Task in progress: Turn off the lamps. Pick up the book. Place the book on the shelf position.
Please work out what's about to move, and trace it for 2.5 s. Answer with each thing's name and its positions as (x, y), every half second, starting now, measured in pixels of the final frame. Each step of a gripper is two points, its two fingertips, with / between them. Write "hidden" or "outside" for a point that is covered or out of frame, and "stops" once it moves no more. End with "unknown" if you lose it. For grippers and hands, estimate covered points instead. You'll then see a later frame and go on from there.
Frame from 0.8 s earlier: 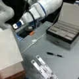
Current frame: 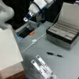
gripper: (25, 21)/(26, 21) (31, 23)/(36, 20) (36, 27)/(42, 21) (39, 29)/(46, 22) (42, 32)/(48, 25) (41, 34)/(48, 27)

